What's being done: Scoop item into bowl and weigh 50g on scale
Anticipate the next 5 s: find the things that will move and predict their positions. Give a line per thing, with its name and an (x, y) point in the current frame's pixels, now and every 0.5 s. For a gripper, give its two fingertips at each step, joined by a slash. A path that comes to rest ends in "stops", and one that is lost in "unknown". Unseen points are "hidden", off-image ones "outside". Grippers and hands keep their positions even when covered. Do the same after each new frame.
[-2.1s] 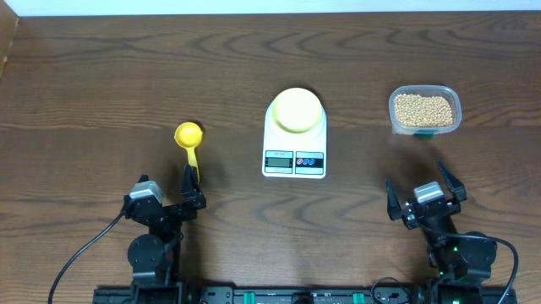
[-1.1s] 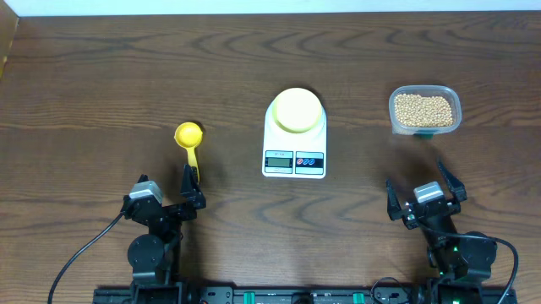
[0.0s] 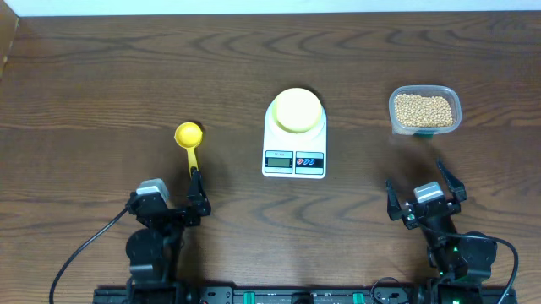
robot's left gripper: (157, 179)/(196, 174) (152, 137)/(195, 130) (175, 122)/(205, 114) (181, 154)/(197, 149) (169, 161)/(202, 151) (171, 163)/(203, 153) (173, 161)/(204, 151) (173, 163)/(204, 153) (174, 162)/(203, 153) (183, 158)/(202, 151) (188, 155)/(201, 151)

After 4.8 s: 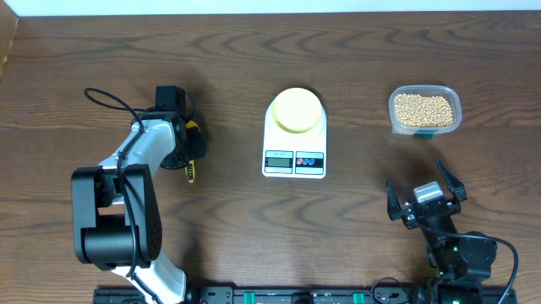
yellow measuring scoop: (188, 147) (188, 146) (188, 145) (188, 144) (188, 144) (189, 141) (188, 133) (192, 111) (198, 85) (205, 68) (213, 64)
robot's left gripper: (187, 156)/(200, 151) (192, 154)/(202, 151) (195, 151)/(202, 149) (196, 151)/(202, 149) (196, 151)/(202, 149) (197, 147)/(202, 145) (196, 143)/(201, 141) (172, 92)/(176, 90) (188, 81)/(192, 78) (217, 81)/(221, 78) (219, 73)/(222, 70)

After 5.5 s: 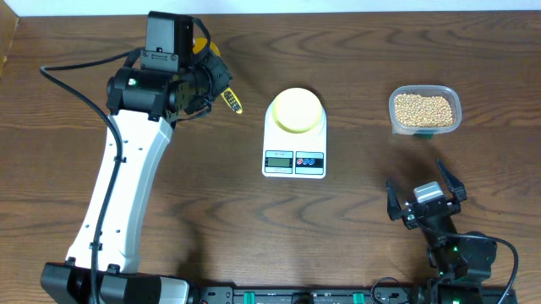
yellow measuring scoop: (213, 68) (212, 71) (212, 74) (213, 74) (216, 74) (222, 71) (241, 53) (269, 57) (293, 66) (291, 68) (293, 75)
robot's left gripper: (218, 79)/(222, 76) (218, 82)/(222, 79) (218, 84)/(222, 81) (218, 85)/(222, 82) (218, 85)/(221, 82) (233, 78)/(235, 74) (248, 61)/(249, 56) (277, 67)/(278, 62) (298, 72)/(300, 68) (294, 73)/(296, 68) (298, 82)/(300, 77)
robot's right gripper: (388, 180)/(433, 162) (388, 180)/(433, 162) (388, 180)/(433, 162) (388, 180)/(433, 162) (388, 180)/(433, 162) (385, 176)/(432, 156) (411, 127)/(461, 99) (393, 109)/(421, 94) (360, 87)/(370, 85) (315, 96)/(326, 94) (313, 92)/(318, 92)

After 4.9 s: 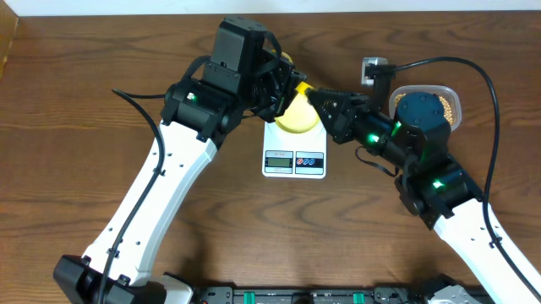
yellow measuring scoop: (291, 74) (301, 80) (301, 80) (316, 78) (349, 78) (405, 85) (424, 86) (420, 96) stops
robot's left gripper: (297, 81)/(298, 76) (307, 87)/(309, 82) (307, 87)/(309, 83) (301, 89)/(309, 76) (276, 86)/(312, 65) (264, 92)/(306, 80) (260, 92)/(303, 86) (258, 94)/(302, 93) (257, 96)/(302, 95) (263, 97)/(293, 98) (281, 131)/(283, 131)
robot's right gripper: (312, 93)/(318, 93) (314, 91)/(318, 91) (315, 91)/(315, 91) (319, 89)/(319, 89) (368, 78)/(368, 78) (423, 79)/(423, 79) (425, 81)/(425, 81) (421, 91)/(421, 91) (416, 95)/(432, 94) (415, 57)/(458, 57) (425, 57)/(469, 59)

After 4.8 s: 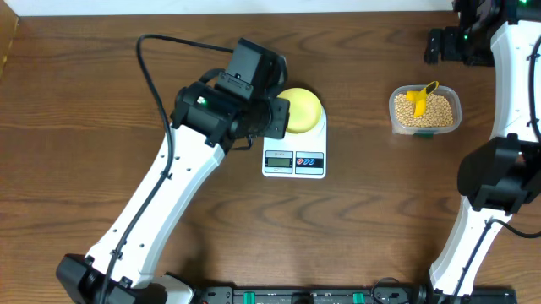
robot's left gripper: (275, 116)/(277, 116) (298, 155)/(299, 156) (314, 198)/(315, 200) (310, 184)/(320, 205) (316, 173)/(325, 200) (313, 180)/(320, 207) (307, 184)/(313, 210) (306, 174)/(314, 201) (304, 170)/(312, 197) (306, 171)/(314, 198) (309, 176)/(315, 204)

